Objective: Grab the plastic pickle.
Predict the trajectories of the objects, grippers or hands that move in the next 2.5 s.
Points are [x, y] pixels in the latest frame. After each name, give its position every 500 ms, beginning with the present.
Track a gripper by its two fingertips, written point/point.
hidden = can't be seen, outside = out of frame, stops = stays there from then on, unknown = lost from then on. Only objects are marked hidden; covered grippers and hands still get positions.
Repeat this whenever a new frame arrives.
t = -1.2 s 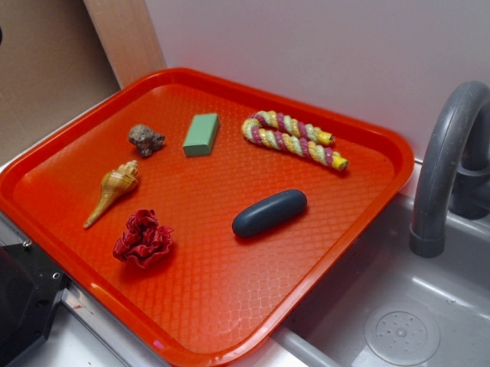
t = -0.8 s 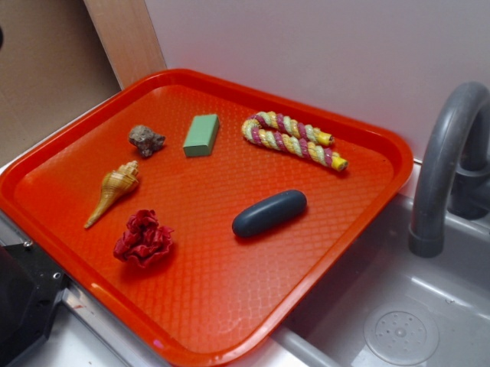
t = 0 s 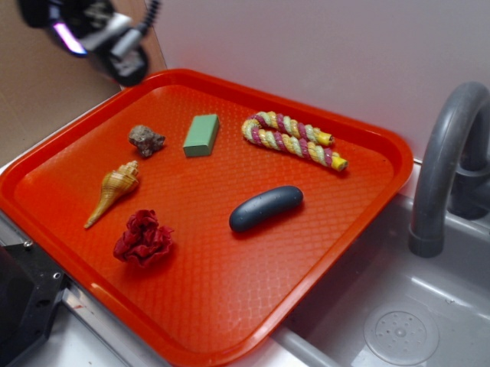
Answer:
dark green plastic pickle: [266, 209] [268, 212] [267, 210] [252, 214] [228, 222] [206, 179]
robot's right gripper: [97, 49]/[133, 67] [206, 114]/[248, 142] [246, 168]/[287, 197] [275, 202]/[314, 231] [246, 206]/[270, 228] [222, 143]/[251, 162]

